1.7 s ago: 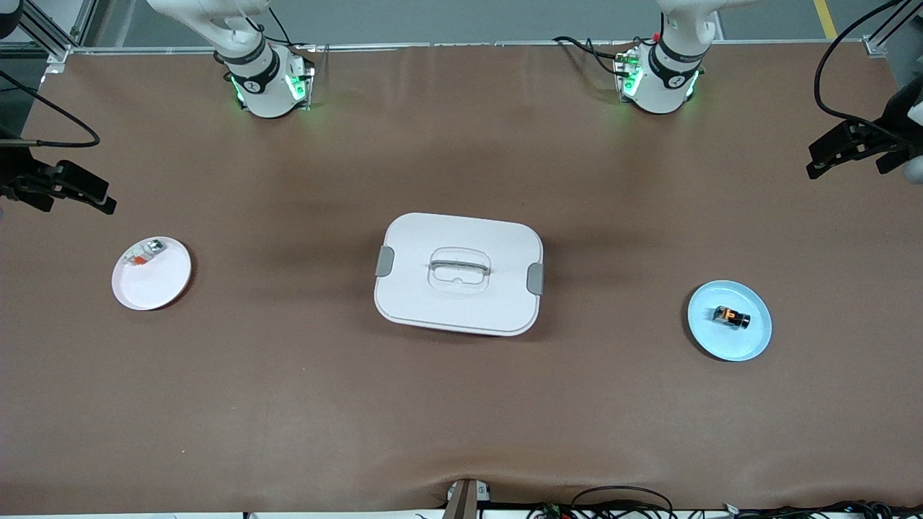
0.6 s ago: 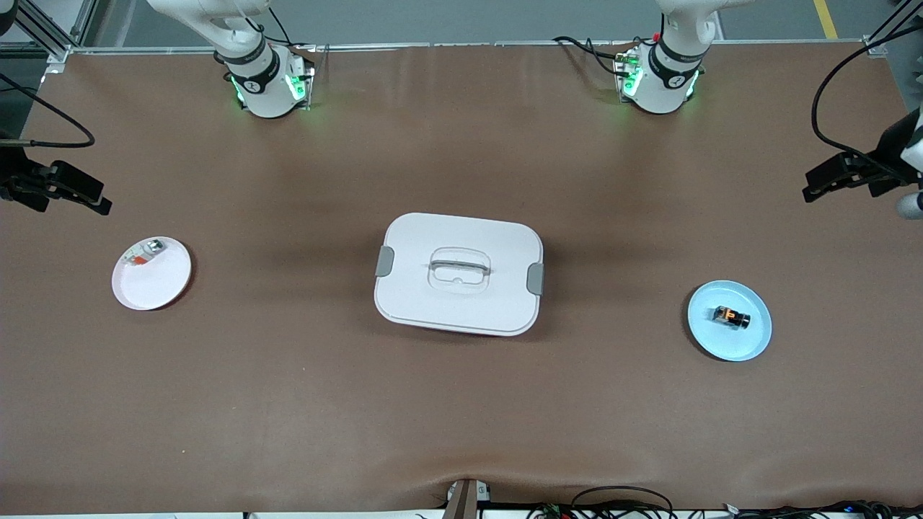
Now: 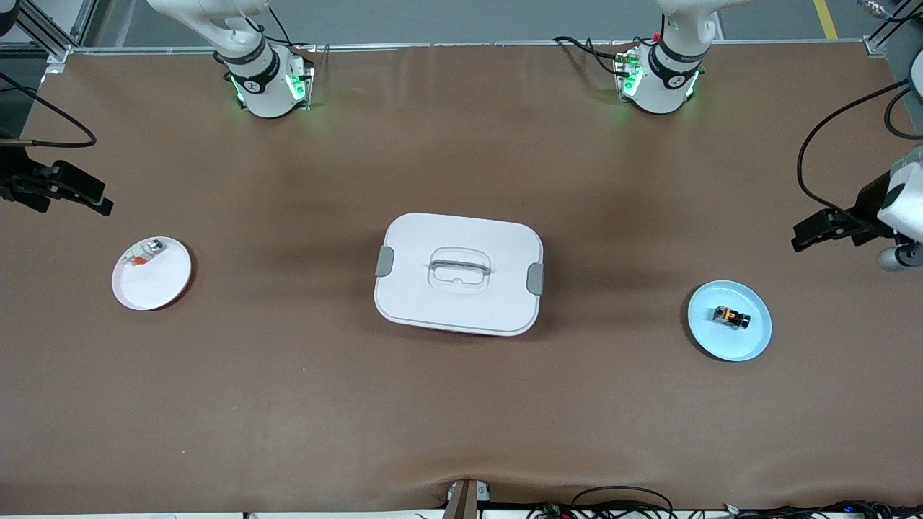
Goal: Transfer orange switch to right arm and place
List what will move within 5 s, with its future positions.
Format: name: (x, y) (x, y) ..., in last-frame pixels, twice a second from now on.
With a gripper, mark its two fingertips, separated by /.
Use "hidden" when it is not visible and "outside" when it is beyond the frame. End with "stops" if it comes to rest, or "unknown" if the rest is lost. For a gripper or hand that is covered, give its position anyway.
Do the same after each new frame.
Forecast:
robot's left gripper: (798, 246)/(853, 240) (787, 270)/(839, 266) (778, 293)/(827, 293) (747, 307)/(791, 311) (738, 310)/(781, 316) (726, 308)/(768, 317) (717, 307)/(758, 319) (713, 308)/(754, 322) (713, 309)/(753, 323) (724, 312)/(754, 322) (730, 309)/(763, 318)
robot's right gripper: (50, 207)/(108, 210) (64, 209)/(122, 210) (117, 214)/(175, 209) (209, 189)/(266, 180) (274, 155)/(330, 152) (286, 146)/(341, 146) (297, 134)/(350, 139) (303, 131)/(356, 136) (343, 127)/(394, 133) (373, 124)/(425, 128) (399, 123)/(450, 124)

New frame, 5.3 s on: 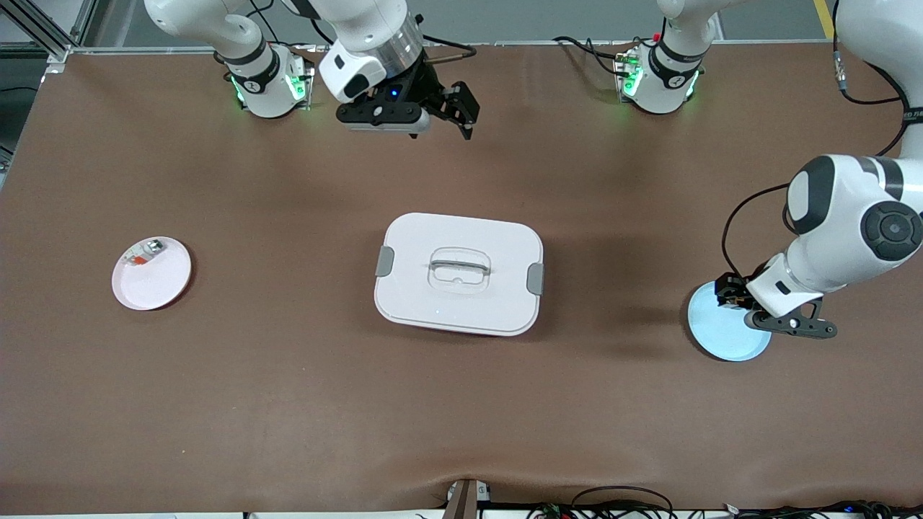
orange and black switch: (733, 296) (705, 272) (636, 252) (582, 216) (549, 197) (526, 186) (523, 184) stops
robot's left gripper: (721, 296)/(756, 302) (695, 275)/(726, 271) (626, 252)/(655, 236) (572, 222)/(593, 195) (541, 203)/(557, 168) (521, 194)/(535, 158) (516, 192)/(530, 156) stops
robot's right gripper: (419, 134)/(469, 135) (462, 136)/(504, 134) (485, 142)/(518, 141) (484, 165)/(515, 166) (490, 185)/(521, 189) (495, 192)/(526, 196) (497, 193)/(528, 198) (508, 175)/(543, 179) (506, 170)/(541, 173) (501, 178)/(534, 182) (514, 183)/(529, 185)

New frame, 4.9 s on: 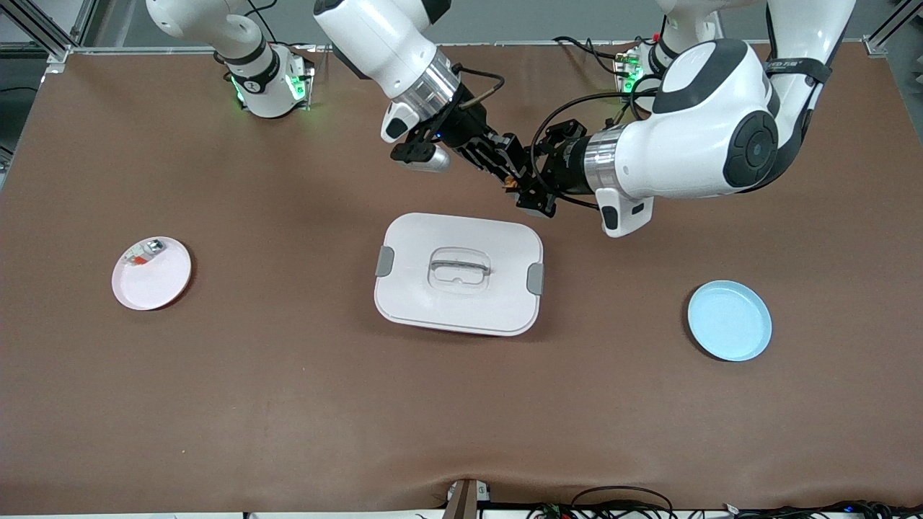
orange and black switch: (518, 182) (516, 180) (513, 178) (491, 175) (431, 170) (356, 183) (273, 209) (189, 236) (167, 259) (158, 273) (156, 276)
robot's left gripper: (512, 190)/(527, 153) (513, 190)/(528, 153) (528, 205)/(546, 154) (613, 251)/(633, 206) (704, 285)/(738, 250) (780, 285)/(824, 258) (797, 275)/(849, 253) (798, 267)/(851, 245) (794, 256)/(852, 239) (816, 198)/(879, 184) (812, 177)/(875, 164)
robot's right gripper: (513, 183)/(530, 185) (515, 184)/(530, 185) (517, 182)/(532, 183) (502, 169)/(520, 169) (421, 161)/(442, 156) (354, 176)/(372, 167) (270, 212)/(284, 198) (184, 247)/(196, 231) (154, 273)/(163, 258) (159, 283)/(166, 267) (152, 286)/(158, 270)

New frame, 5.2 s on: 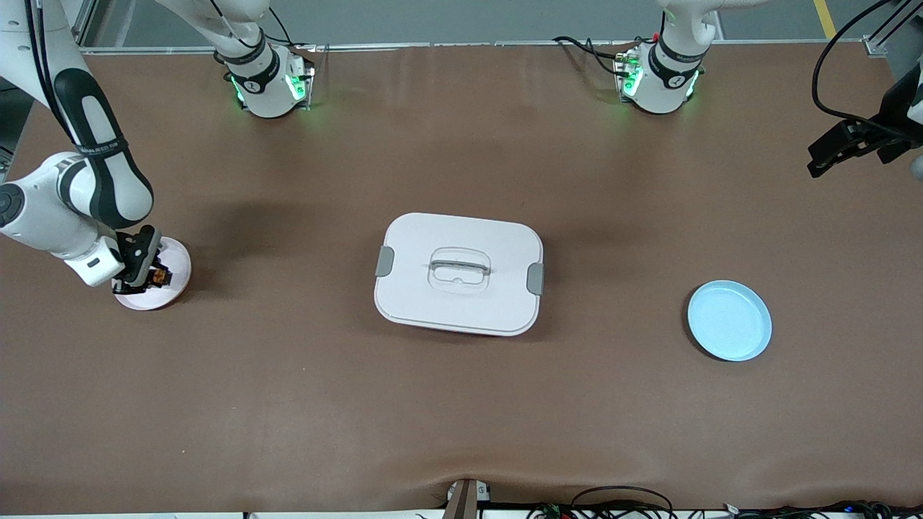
orange and black switch: (156, 277) (166, 277) (182, 278) (208, 283) (233, 287) (220, 294) stops
pale pink plate: (151, 274) (152, 274) (162, 276) (188, 282) (212, 287) stops
robot's left gripper: (814, 172)/(878, 159) (812, 170)/(875, 157) (811, 170)/(874, 157) (809, 169)/(872, 157) (808, 164)/(871, 151) (809, 152)/(873, 139) (804, 151)/(865, 139) stops
robot's right gripper: (156, 285)/(162, 270) (169, 283)/(174, 268) (181, 287)/(185, 272) (215, 293)/(220, 278) (236, 295)/(241, 280) (220, 304)/(226, 289) (218, 298)/(223, 283) (219, 296)/(224, 280) (199, 314)/(211, 278) (175, 335)/(194, 293) (159, 328)/(198, 296)

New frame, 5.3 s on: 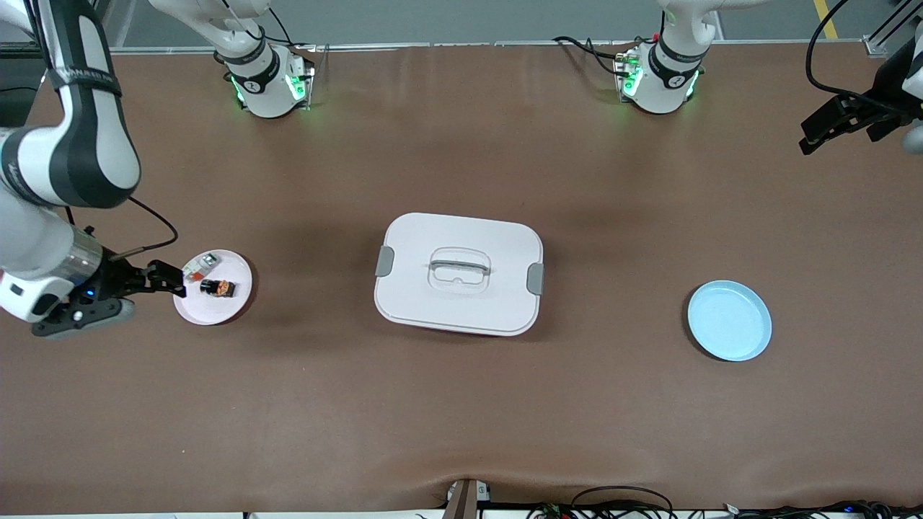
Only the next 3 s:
robot's left gripper: (805, 150)/(867, 138) (805, 151)/(867, 139) (796, 171)/(857, 161) (779, 180)/(840, 171) (766, 167)/(828, 161) (783, 156)/(847, 152) unknown
robot's right gripper: (133, 307)/(181, 293) (90, 254)/(144, 248) (81, 219)/(137, 217) (68, 201)/(125, 200) (64, 192)/(121, 192) (60, 191)/(117, 191) unknown

